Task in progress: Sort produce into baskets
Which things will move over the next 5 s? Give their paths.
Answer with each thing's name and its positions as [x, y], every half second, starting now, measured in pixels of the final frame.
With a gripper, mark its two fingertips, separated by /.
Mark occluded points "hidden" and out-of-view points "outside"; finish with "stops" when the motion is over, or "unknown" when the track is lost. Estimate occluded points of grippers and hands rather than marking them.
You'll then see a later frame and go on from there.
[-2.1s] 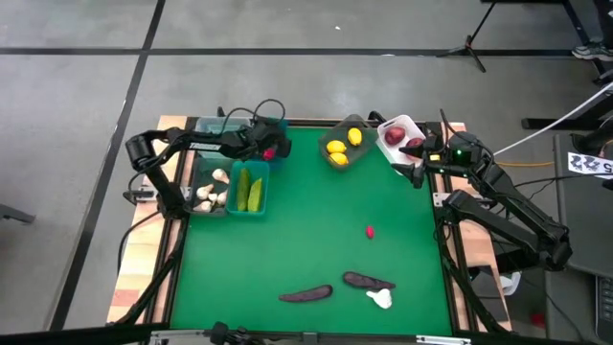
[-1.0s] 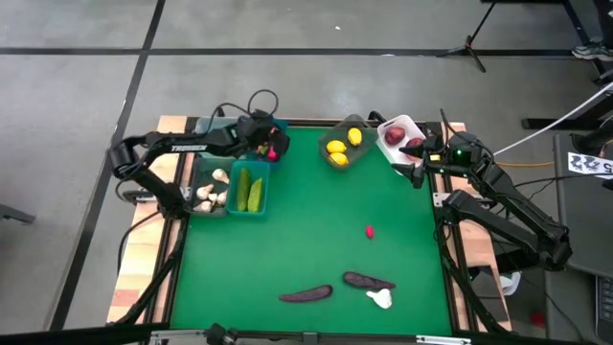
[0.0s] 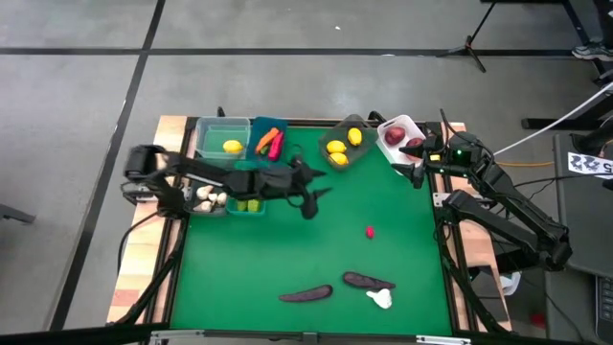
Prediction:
small red radish: [370, 232] [370, 232] [370, 232] [370, 232] [370, 232] [370, 222] [371, 212] hidden hidden hidden hidden
robot's left gripper: [327, 174]/[332, 187] [369, 204]/[368, 218] [379, 219]/[376, 232] [376, 224]/[372, 236] [373, 228]/[370, 240] [373, 230]/[372, 236] [374, 224]/[374, 228] [364, 191]/[364, 196] [312, 145]/[315, 150] [263, 132]/[268, 136] [258, 137]/[268, 145]

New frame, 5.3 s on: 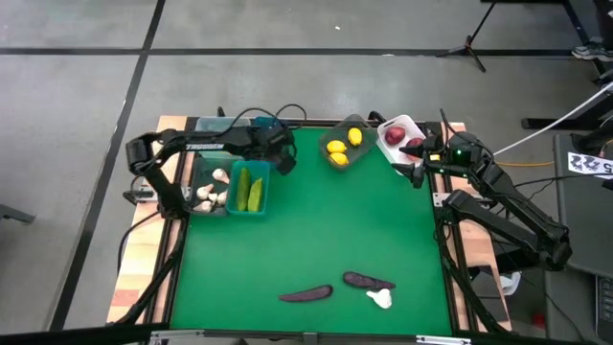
robot's left gripper: [275, 142]/[285, 153] [337, 189]/[339, 207] [374, 222]/[377, 241] [370, 263]/[370, 282] [371, 270]/[371, 286] [364, 274]/[364, 290] [360, 256]/[357, 274] [348, 250]/[344, 271] [350, 238]/[350, 258] [357, 244]/[359, 263] [362, 245]/[364, 264]
robot's right gripper: [393, 165]/[400, 150] [393, 164]/[400, 150] [389, 165]/[397, 151] [387, 166]/[395, 152] [387, 166]/[395, 153] [387, 166]/[395, 153] [393, 188]/[388, 172] [403, 205]/[395, 187] [398, 197]/[395, 179] stops

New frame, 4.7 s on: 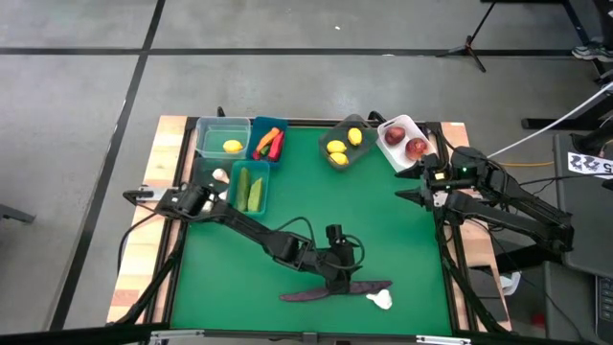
robot's left gripper: [360, 247]/[362, 265] [362, 251]/[363, 269] [365, 263]/[366, 282] [366, 268]/[367, 288] [368, 264]/[369, 283] [340, 220]/[347, 240] [231, 112]/[248, 122] [220, 107]/[234, 114] [226, 126]/[237, 135] [234, 131]/[242, 143] [225, 140]/[234, 150]

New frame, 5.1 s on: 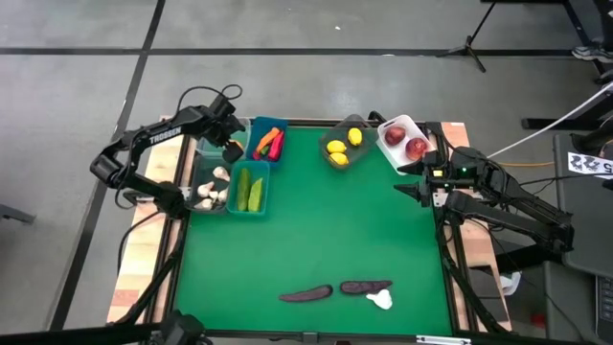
yellow lemon: [233, 147] [233, 147] [233, 147] [233, 147] [232, 147] [231, 149] [231, 151] [231, 148] [232, 138] [265, 108] [318, 131]
robot's left gripper: [227, 140]/[235, 151] [228, 143]/[236, 153] [230, 147]/[233, 151] [231, 145]/[231, 145] [231, 140]/[235, 144] [225, 142]/[237, 153] [227, 145]/[240, 155] [228, 147]/[237, 154] [231, 134]/[240, 140] [264, 115]/[274, 121] [317, 130]/[325, 138]

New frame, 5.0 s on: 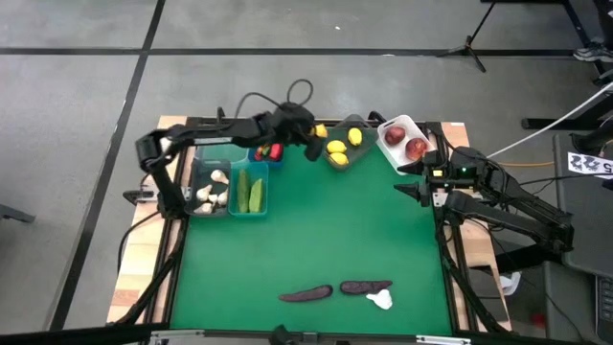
yellow lemon: [318, 131] [344, 135] [348, 138] [350, 145] [354, 148] stops
dark purple eggplant: [365, 287] [365, 287] [365, 287] [365, 287] [365, 287] [365, 287] [365, 287] [365, 287] [365, 287] [366, 285] [368, 261]
robot's left gripper: [317, 130]/[325, 138] [344, 132]/[351, 140] [349, 131]/[357, 139] [350, 138]/[357, 149] [351, 138]/[360, 152] [355, 208]/[354, 231] [368, 262]/[368, 285] [362, 278]/[361, 300] [357, 277]/[357, 298] [357, 278]/[356, 290] [357, 257]/[359, 269]

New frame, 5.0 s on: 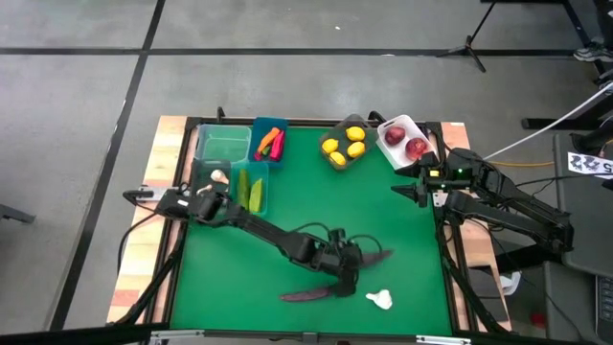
dark purple eggplant: [368, 261] [325, 192] [263, 146] [218, 136] [224, 135] [221, 138] [218, 140] [211, 140] [208, 141] stops
robot's left gripper: [357, 257]/[359, 269] [314, 193]/[322, 204] [253, 156]/[266, 162] [212, 145]/[225, 146] [227, 140]/[236, 133] [231, 143]/[235, 134] [235, 147]/[239, 137] [224, 142]/[235, 141] [222, 162]/[232, 165] [215, 156]/[225, 150] [223, 144]/[228, 135]

